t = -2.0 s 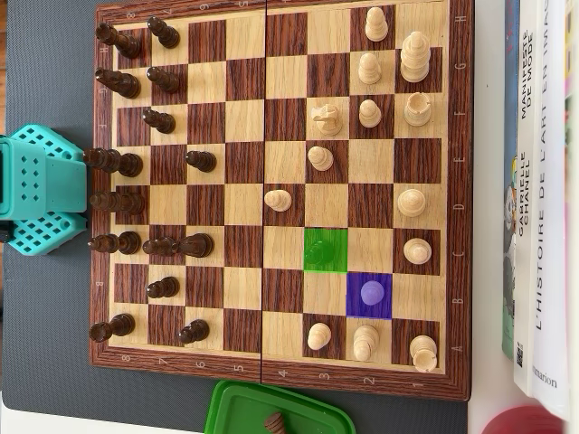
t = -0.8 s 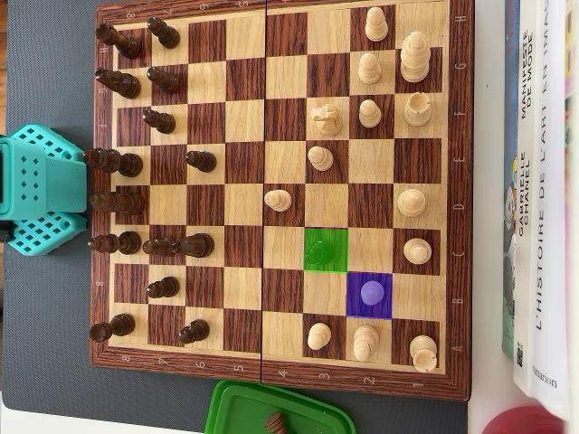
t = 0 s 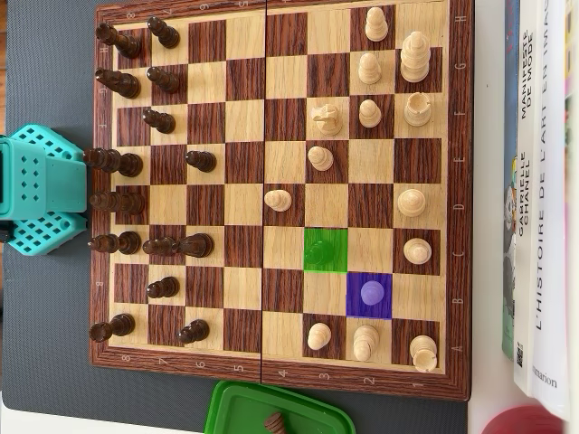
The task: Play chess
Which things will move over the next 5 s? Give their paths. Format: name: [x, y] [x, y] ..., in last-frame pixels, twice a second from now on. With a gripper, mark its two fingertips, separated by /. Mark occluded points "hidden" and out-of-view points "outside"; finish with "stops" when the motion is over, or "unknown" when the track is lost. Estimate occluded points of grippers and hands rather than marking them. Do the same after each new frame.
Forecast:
gripper: outside outside outside outside outside outside outside [247, 198]/[244, 223] [284, 214]/[282, 236] [293, 236]/[290, 256] [309, 236]/[307, 255]

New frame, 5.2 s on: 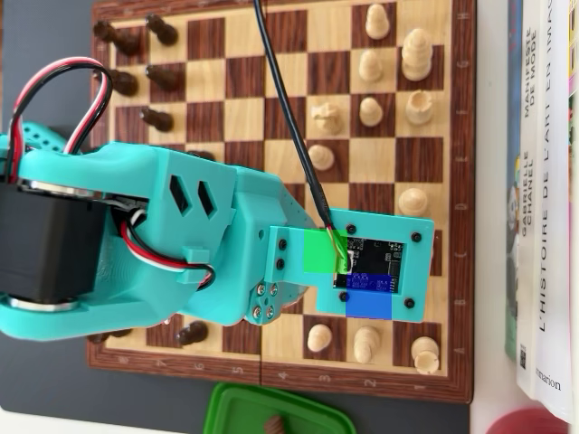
gripper: [316, 237]/[313, 256] [315, 236]/[312, 254] [315, 236]/[313, 254] [316, 236]/[313, 254] [326, 238]/[324, 255] [326, 240]/[324, 258] [325, 241]/[324, 248] [322, 243]/[321, 252] [261, 295]/[259, 303] [220, 378]/[217, 385] [276, 415]/[273, 422]

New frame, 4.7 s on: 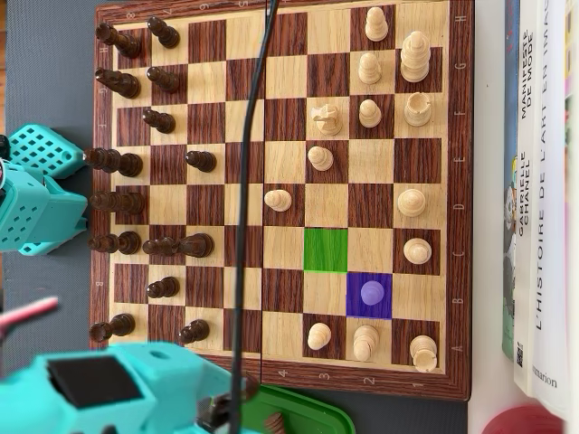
gripper: [247, 397]/[244, 405] [285, 431]/outside [282, 427]/outside [292, 419]/[288, 432] [305, 295]/[303, 312] [343, 276]/[342, 291] [365, 278]/[365, 292] [369, 285]/[368, 299] [375, 286]/[374, 301] stops

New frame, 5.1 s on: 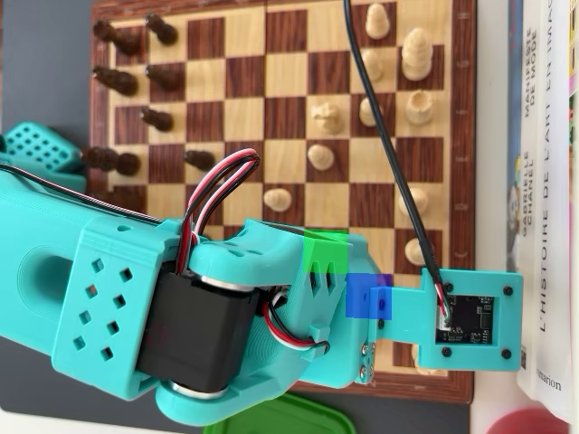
gripper: [381, 286]/[379, 304] [380, 284]/[379, 302] [380, 283]/[379, 301] [380, 283]/[379, 293] [380, 283]/[379, 291] [361, 281]/[360, 290] [337, 240]/[336, 248] [330, 235]/[329, 244] [327, 241]/[326, 249] stops

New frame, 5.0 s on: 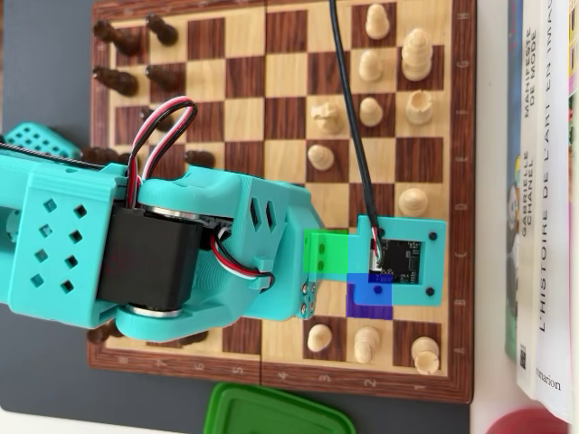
gripper: [325, 240]/[324, 250] [325, 240]/[324, 258] [328, 240]/[326, 259] [326, 243]/[325, 264] [311, 217]/[310, 239] [287, 177]/[287, 201] [260, 170]/[260, 195] [240, 156]/[239, 182] [226, 154]/[224, 180] [85, 116]/[79, 154] outside

